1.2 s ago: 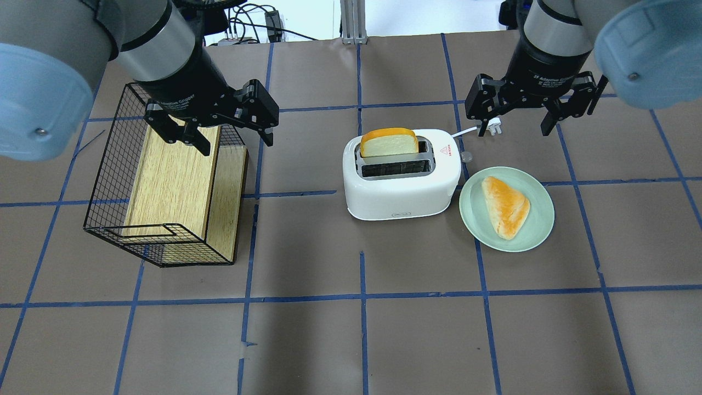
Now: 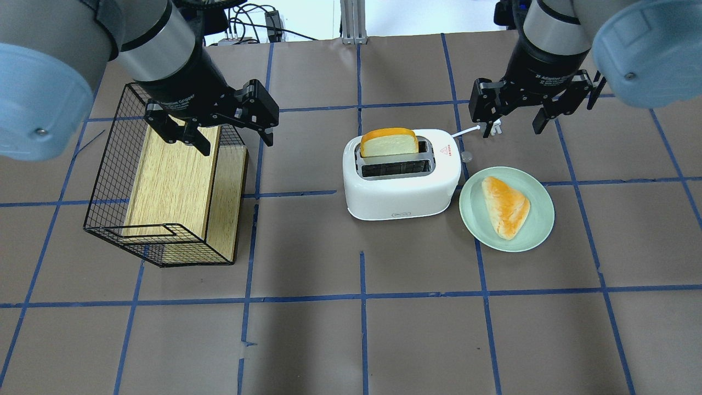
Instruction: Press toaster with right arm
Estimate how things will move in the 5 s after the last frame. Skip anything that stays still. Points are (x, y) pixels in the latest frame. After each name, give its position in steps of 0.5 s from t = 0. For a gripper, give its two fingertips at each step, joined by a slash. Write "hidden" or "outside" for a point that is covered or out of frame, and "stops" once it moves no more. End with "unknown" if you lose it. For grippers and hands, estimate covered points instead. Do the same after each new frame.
right gripper: (486, 136)/(537, 133) (493, 133)/(512, 134) (492, 134)/(497, 135) (486, 141)/(491, 141) (481, 153)/(487, 153) (478, 161)/(483, 161) (474, 163)/(479, 163) (472, 166)/(477, 166) (470, 169)/(476, 169) (468, 172)/(474, 172) (469, 165)/(475, 165)

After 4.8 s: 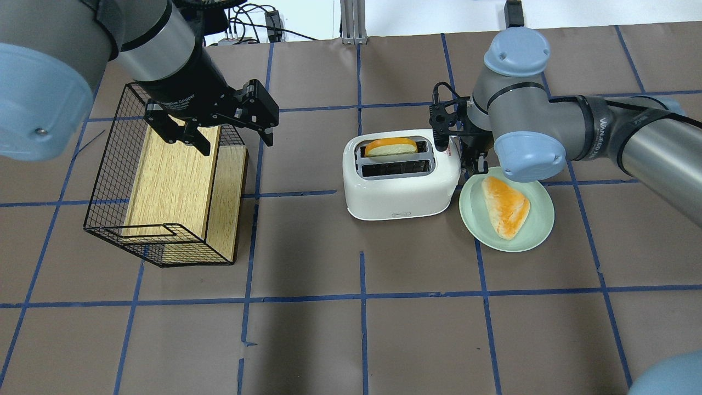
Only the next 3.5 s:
right gripper: (467, 173)/(473, 173) (472, 155)/(477, 155) (476, 137)/(482, 137) (483, 125)/(489, 127) (496, 135)/(503, 137) (498, 139)/(514, 139) (493, 140)/(524, 137) (490, 140)/(530, 136)

